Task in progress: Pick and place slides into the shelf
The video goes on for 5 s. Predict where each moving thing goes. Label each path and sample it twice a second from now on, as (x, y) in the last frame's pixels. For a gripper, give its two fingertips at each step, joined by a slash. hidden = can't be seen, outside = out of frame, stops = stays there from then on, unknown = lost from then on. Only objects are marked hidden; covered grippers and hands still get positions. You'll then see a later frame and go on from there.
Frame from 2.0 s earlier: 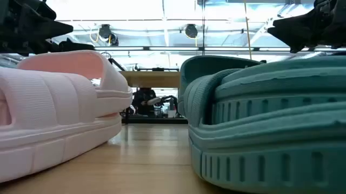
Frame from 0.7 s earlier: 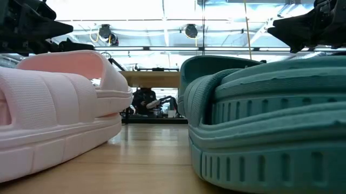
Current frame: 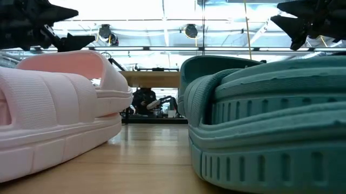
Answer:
robot's left gripper: (95, 37)/(78, 12) (89, 3)/outside outside outside outside outside outside outside outside outside outside
robot's right gripper: (276, 17)/(272, 25) outside outside outside/(311, 2) outside (343, 84)/(344, 97) (328, 92)/(328, 110) (321, 95)/(324, 113) (319, 97)/(323, 115) (317, 92)/(320, 112) (317, 93)/(320, 113)

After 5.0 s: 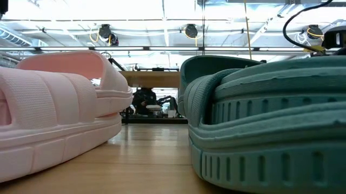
pair of black slides: (341, 92) (341, 92) (341, 92) (338, 85) (320, 46) (305, 6) hidden (210, 0) (188, 26) (187, 37) (186, 45)
robot's right gripper: (317, 93)/(320, 113) (318, 103)/(319, 109) (317, 104)/(317, 105) (313, 93)/(314, 94) (309, 55)/(309, 57) outside outside outside (188, 27)/(188, 27) (188, 36)/(188, 37) (188, 42)/(188, 42)

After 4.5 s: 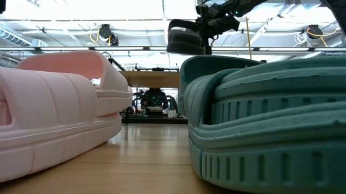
pair of black slides: (187, 37) (186, 45) (186, 53) (186, 55) (187, 57) stops
robot's right gripper: (188, 36)/(188, 37) (188, 42)/(188, 42) (188, 49)/(188, 49) (189, 53)/(189, 53) (189, 58)/(189, 58) (189, 63)/(189, 64) (187, 72)/(187, 72) (187, 69)/(187, 70) (187, 67)/(188, 72) (189, 58)/(191, 64) (209, 13)/(209, 20)

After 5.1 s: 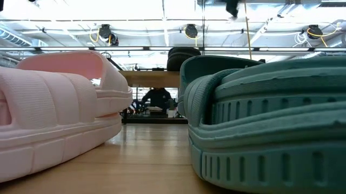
pair of green slides: (266, 124) (266, 124) (266, 124) (266, 124) (266, 124) (266, 124) (266, 123) (267, 120) (268, 120) (270, 110) (277, 70)
robot's left gripper: outside outside outside outside (65, 2)/outside (63, 6)/outside (62, 8)/outside stops
robot's right gripper: outside/(217, 0) outside (261, 43)/(260, 56) (252, 64)/(253, 77) (241, 75)/(242, 88) (230, 79)/(232, 92) (218, 87)/(220, 100) (219, 96)/(220, 104) (220, 97)/(220, 98) (227, 56)/(227, 57) (238, 24)/(238, 25)

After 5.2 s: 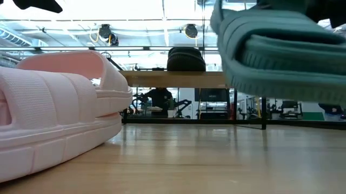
pair of green slides: (281, 48) (265, 40) (249, 31) (236, 27) (233, 38) (230, 49) (229, 49) (229, 53) (228, 56) (226, 57) (226, 60)
robot's left gripper: (61, 9)/outside (63, 9)/outside (68, 15)/outside (67, 15)/outside (68, 17)/outside (72, 20)/outside (73, 22)/outside (73, 22)/outside (78, 26)/outside stops
robot's right gripper: (245, 15)/(245, 16) outside outside (228, 10)/(228, 11) (222, 23)/(222, 24) (220, 36)/(220, 37) (220, 40)/(220, 41) (220, 52)/(220, 53) (221, 54)/(221, 55) (219, 57)/(219, 58) (217, 65)/(217, 66)

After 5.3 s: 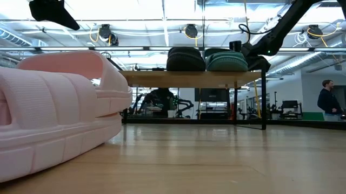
robot's left gripper: (79, 28)/outside (79, 28)/outside (79, 28)/outside (79, 28)/outside (79, 28)/outside (79, 28)/outside (79, 28)/outside (82, 29)/(83, 1) (81, 30)/(83, 1) (73, 38)/outside (83, 85)/(85, 64)
robot's right gripper: (217, 64)/(217, 65) (214, 66)/(214, 66) (215, 67)/(215, 69) (216, 68)/(216, 70) (216, 66)/(216, 71) (217, 67)/(217, 72) (220, 68)/(221, 73) (226, 44)/(225, 49) outside outside outside

